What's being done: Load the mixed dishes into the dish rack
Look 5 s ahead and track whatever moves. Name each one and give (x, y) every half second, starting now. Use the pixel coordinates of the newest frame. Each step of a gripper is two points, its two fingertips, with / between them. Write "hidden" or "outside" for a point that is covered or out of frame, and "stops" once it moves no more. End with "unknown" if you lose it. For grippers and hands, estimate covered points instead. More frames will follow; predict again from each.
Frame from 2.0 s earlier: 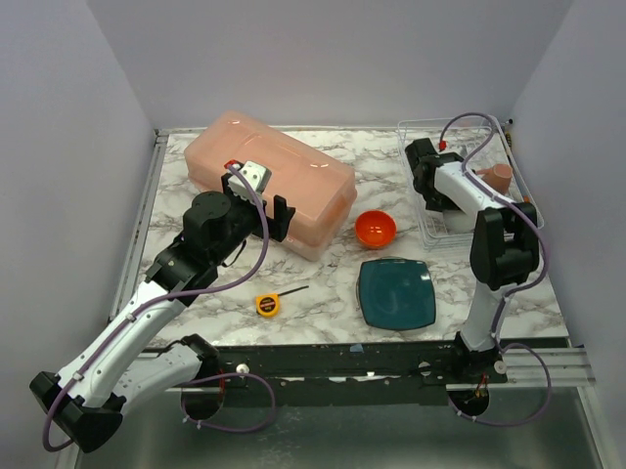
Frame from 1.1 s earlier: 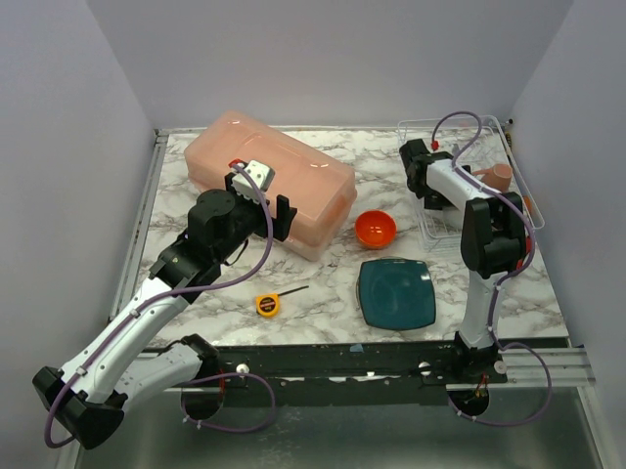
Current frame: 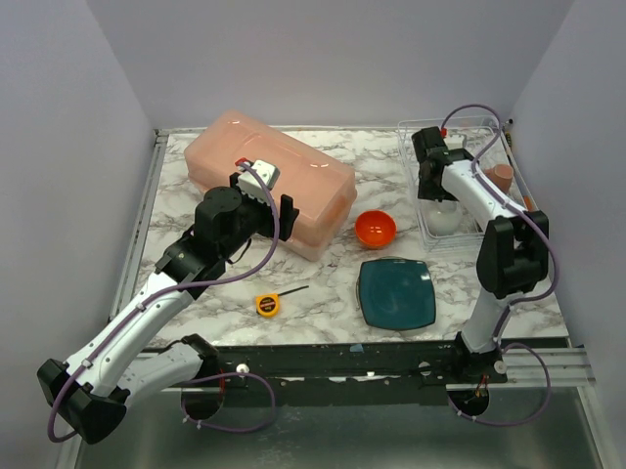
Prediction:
white bowl: (444, 217) (444, 217) (455, 211) (459, 207) stops
robot's left gripper: (268, 195)/(298, 210) (269, 196)/(299, 211) (269, 196)/(299, 211) (270, 196)/(300, 212) (272, 198)/(301, 212) (279, 201)/(308, 217) (280, 202)/(309, 219) (338, 213)/(360, 235) (394, 222)/(413, 243) (382, 232)/(399, 249) (380, 243)/(384, 248)
robot's right gripper: (437, 198)/(470, 201) (434, 211)/(463, 218) (447, 205)/(469, 213) (447, 199)/(473, 209) (434, 176)/(466, 189) (372, 223)/(399, 228) (380, 232)/(406, 235) (432, 192)/(462, 204) (493, 200)/(519, 214) (491, 204)/(518, 218) (480, 207)/(509, 219)

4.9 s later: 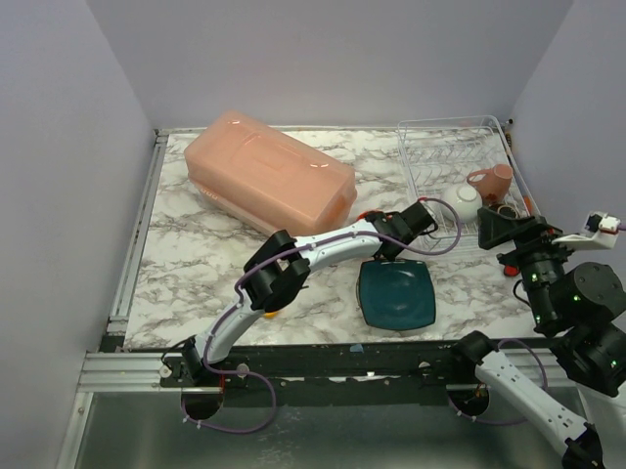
orange bowl: (375, 229) (372, 225) (361, 202) (323, 229) (325, 226) (326, 224) (329, 227) (332, 229) (410, 188) (434, 205) (447, 217)
robot's left gripper: (379, 242)/(386, 249) (383, 240)/(384, 240) (374, 216)/(374, 216) (337, 254)/(338, 255) (339, 247)/(339, 247) (342, 250)/(342, 250) (344, 253)/(344, 253) (340, 240)/(349, 264) (320, 215)/(343, 245) stops
robot's right gripper: (482, 207)/(511, 219) (474, 205)/(503, 217) (462, 203)/(488, 217) (380, 212)/(403, 217) (336, 242)/(348, 241) (335, 235)/(350, 234) (335, 236)/(345, 236) (337, 235)/(349, 237) (396, 190)/(422, 196) (434, 200)/(459, 203) (437, 213)/(461, 214)

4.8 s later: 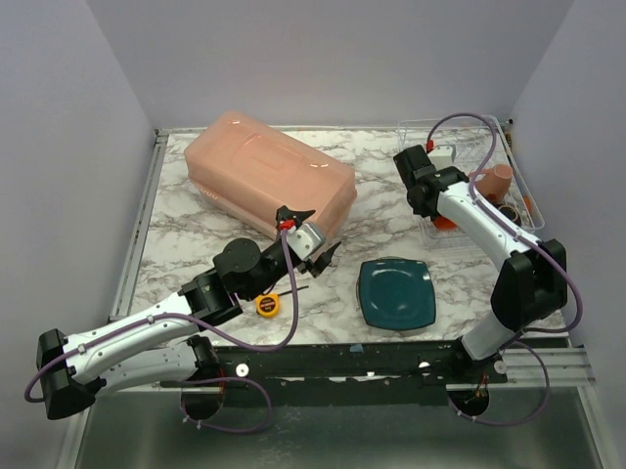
robot's right gripper: (435, 209)/(460, 210) (437, 218)/(461, 219) (435, 218)/(466, 219) (422, 214)/(457, 217) (438, 200)/(470, 214) (441, 213)/(472, 228) (444, 204)/(469, 222) (439, 206)/(465, 222) (438, 210)/(463, 224) (442, 214)/(463, 225) (439, 209)/(458, 221)

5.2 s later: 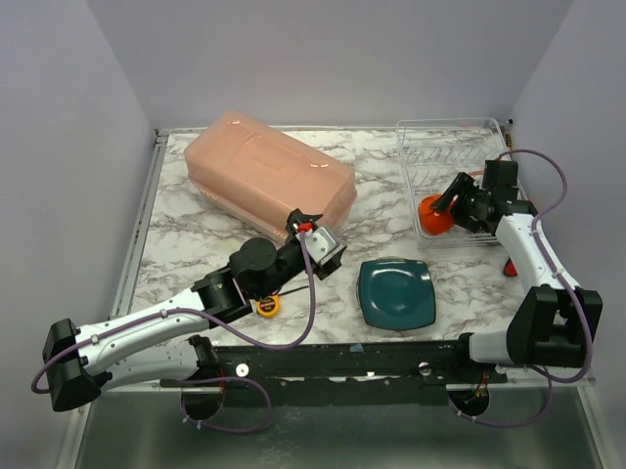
orange bowl: (436, 215) (437, 219) (439, 224) (441, 227) (440, 228) (437, 229) stops
robot's left gripper: (324, 217)/(346, 245) (324, 217)/(346, 245) (325, 217)/(347, 246) (326, 218)/(348, 247) (326, 218)/(348, 247) (328, 219)/(349, 249) (329, 220)/(350, 249) (331, 221)/(352, 249) (358, 234)/(381, 247) (363, 307)/(384, 308) (359, 323)/(372, 316)
robot's right gripper: (434, 207)/(452, 220) (433, 213)/(450, 225) (439, 212)/(466, 228) (442, 215)/(465, 229) (454, 221)/(457, 223) (445, 226)/(447, 228) (440, 206)/(461, 219) (381, 228)/(404, 232) (399, 232)/(425, 238) stops

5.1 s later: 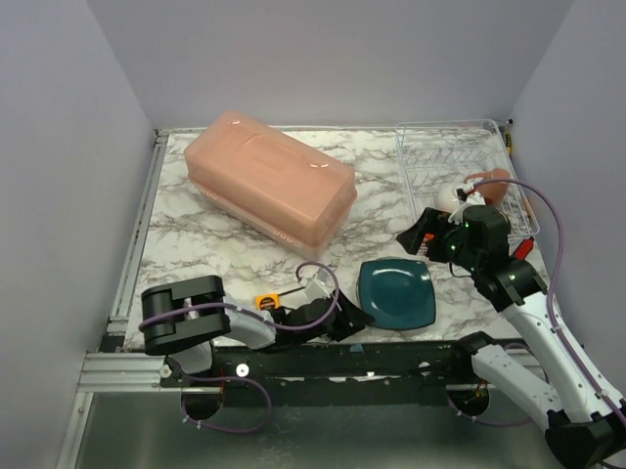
dark teal square plate: (396, 294) (396, 294) (394, 294) (384, 295) (373, 296) (373, 294) (370, 295) (374, 281) (357, 274) (339, 287) (339, 282)
robot's left gripper: (365, 324)/(374, 318) (370, 323)/(375, 317) (369, 316)/(369, 316) (352, 317)/(352, 317) (345, 316)/(345, 316) (335, 310)/(345, 302) (352, 307)/(352, 307) (352, 299)/(352, 299) (323, 260)/(323, 260) (317, 270)/(317, 270) (323, 249)/(323, 249)
robot's right gripper: (399, 236)/(426, 242) (399, 236)/(426, 242) (399, 236)/(425, 242) (388, 247)/(411, 254) (372, 280)/(394, 287) (365, 270)/(386, 278) (364, 270)/(385, 277) (369, 254)/(395, 259) (381, 237)/(410, 235) (356, 279)/(366, 273) (359, 281)/(358, 278)

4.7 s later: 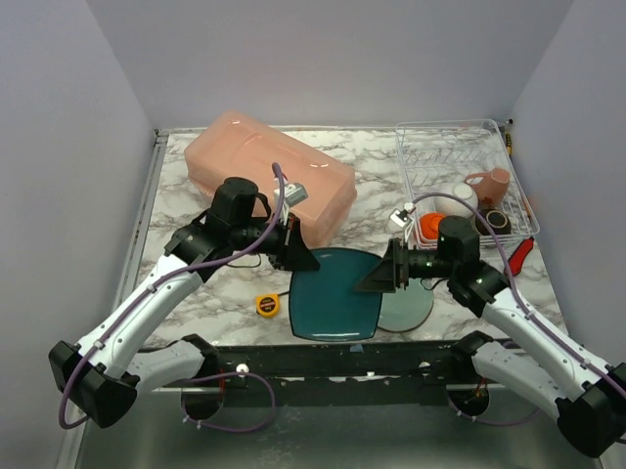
dark teal square plate: (335, 294) (341, 274) (346, 253) (344, 236) (346, 233) (344, 214) (347, 201) (353, 198) (386, 175) (440, 146) (460, 140)
robot's left gripper: (319, 264)/(320, 265) (324, 241)/(324, 241) (326, 222)/(326, 222) (320, 220)/(329, 226) (324, 226)/(325, 226) (318, 204)/(319, 204) (329, 205)/(329, 205) (324, 201)/(332, 199) (276, 196)/(300, 193) (254, 168)/(291, 181) (263, 181)/(297, 198)
robot's right gripper: (356, 287)/(360, 284) (360, 276)/(356, 275) (357, 263)/(357, 263) (354, 244)/(354, 244) (359, 244)/(359, 243) (373, 233)/(369, 235) (365, 209)/(365, 212) (364, 208)/(365, 209) (391, 188)/(391, 190) (446, 152)/(447, 155) (470, 147)/(473, 149)

